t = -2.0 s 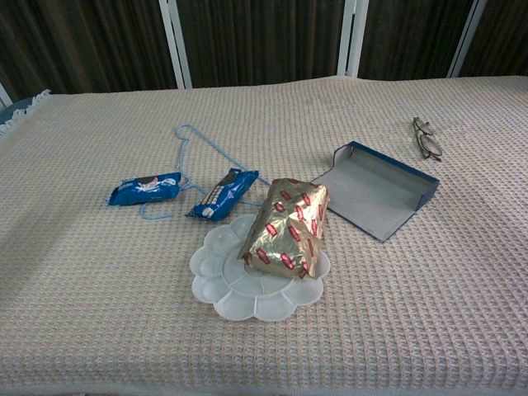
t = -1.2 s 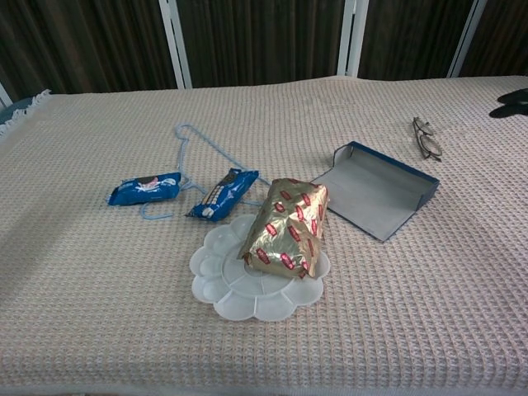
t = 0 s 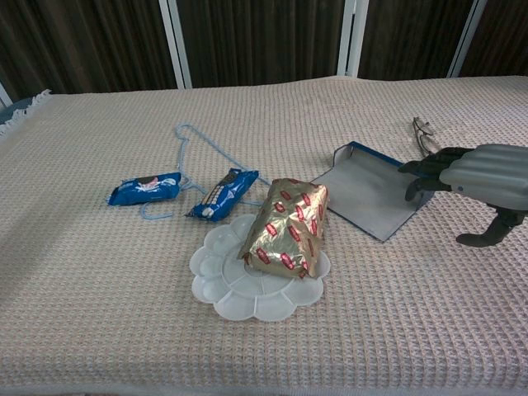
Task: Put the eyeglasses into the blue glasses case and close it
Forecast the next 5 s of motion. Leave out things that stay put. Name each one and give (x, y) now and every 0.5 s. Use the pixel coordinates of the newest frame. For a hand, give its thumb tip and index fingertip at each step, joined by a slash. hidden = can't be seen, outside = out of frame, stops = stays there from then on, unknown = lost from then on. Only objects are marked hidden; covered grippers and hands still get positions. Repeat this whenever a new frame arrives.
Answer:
blue glasses case: (378, 187) (392, 195) (402, 190) (399, 182) (394, 178) (394, 178) (394, 178) (400, 177) (414, 180) stops
silver five-fingered robot hand: (458, 239)/(408, 199) (491, 233)/(441, 196) (470, 200)/(429, 168) (429, 178)/(400, 154) (382, 171)/(363, 152) (381, 169)/(345, 137) (374, 173)/(336, 146) (383, 189)/(346, 167) (412, 200)/(370, 182) (440, 150)/(395, 119) (441, 135)/(394, 99)

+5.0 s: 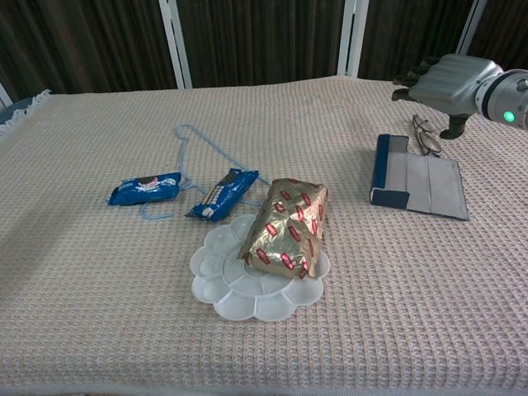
thin-framed eyeglasses: (426, 136) (426, 136) (427, 136) (440, 137) (470, 137) (484, 143) (481, 146) (480, 146) (480, 146) (478, 148) (466, 157)
silver five-fingered robot hand: (441, 135)/(394, 99) (435, 140)/(391, 117) (442, 148)/(407, 130) (465, 152)/(431, 136) (499, 149)/(470, 135) (506, 152)/(484, 142) (499, 152)/(479, 143) (506, 142)/(481, 128) (526, 152)/(507, 134) (525, 175)/(488, 145) (511, 185)/(475, 157)

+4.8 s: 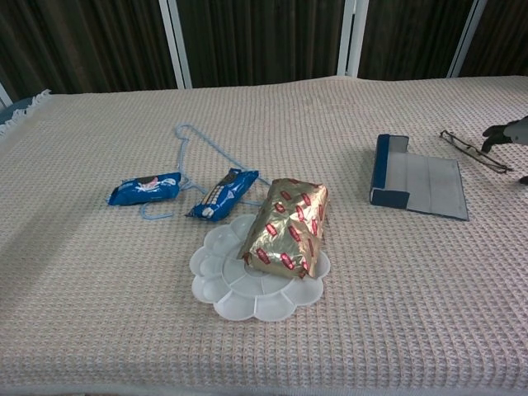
blue glasses case: (416, 180) (398, 182) (388, 183) stops
thin-framed eyeglasses: (475, 152) (453, 164) (445, 171) (445, 172) (445, 172) (451, 174) (465, 179) (467, 180) (474, 183) (467, 170) (428, 167)
silver five-fingered robot hand: (520, 181)/(484, 152) (499, 192)/(461, 166) (498, 193)/(457, 167) (482, 174)/(440, 150) (462, 170)/(424, 151) (469, 177)/(438, 163) (480, 180)/(464, 171) (475, 186)/(457, 175) (474, 181)/(467, 177) (468, 168)/(465, 165) (429, 164)/(427, 160)

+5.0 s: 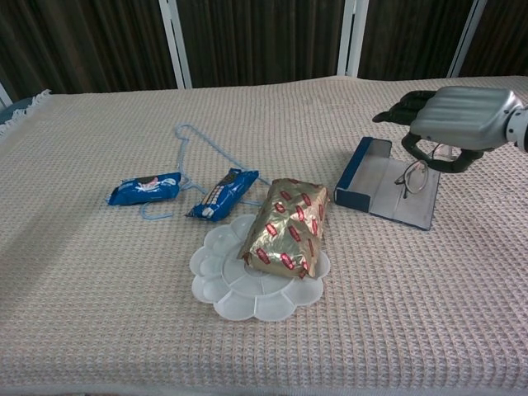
thin-framed eyeglasses: (428, 167) (389, 174) (382, 180) (382, 180) (382, 180) (381, 180) (377, 179) (367, 176) stops
silver five-fingered robot hand: (429, 164)/(427, 160) (393, 172)/(389, 168) (400, 178)/(368, 157) (446, 170)/(398, 127) (422, 176)/(368, 128) (412, 179)/(357, 132) (400, 181)/(346, 134) (380, 175)/(329, 128) (376, 169)/(325, 122) (411, 187)/(375, 150) (441, 206)/(419, 182)

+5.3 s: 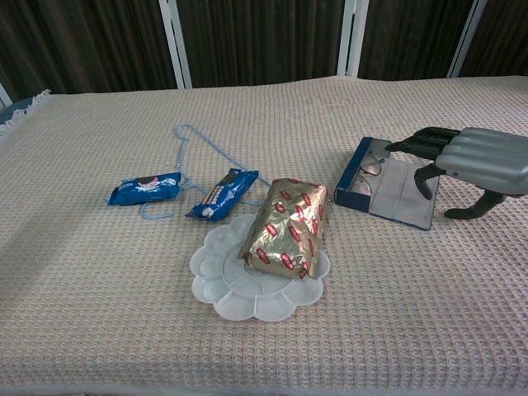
blue glasses case: (386, 184) (385, 184) (384, 184) (382, 182) (373, 177) (361, 171) (357, 169) (364, 169) (391, 183) (410, 197) (403, 196)
thin-framed eyeglasses: (365, 176) (365, 176) (363, 175) (361, 174) (354, 171) (346, 169) (346, 168) (352, 168) (378, 182) (396, 197) (389, 200)
silver five-fingered robot hand: (446, 214)/(430, 198) (437, 208)/(425, 196) (432, 205)/(417, 193) (430, 203)/(408, 186) (419, 192)/(399, 176) (404, 177)/(388, 165) (393, 175)/(382, 166) (401, 181)/(397, 174) (429, 197)/(425, 190) (446, 208)/(443, 201) (427, 193)/(425, 185)

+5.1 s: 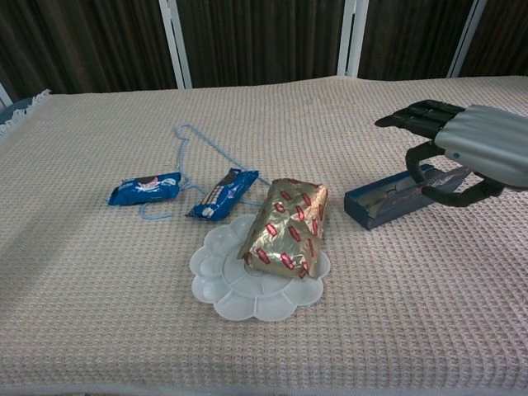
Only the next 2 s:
blue glasses case: (402, 196) (394, 190) stops
silver five-fingered robot hand: (423, 191)/(422, 182) (401, 179)/(397, 169) (393, 174)/(379, 156) (397, 166)/(356, 122) (412, 168)/(367, 107)

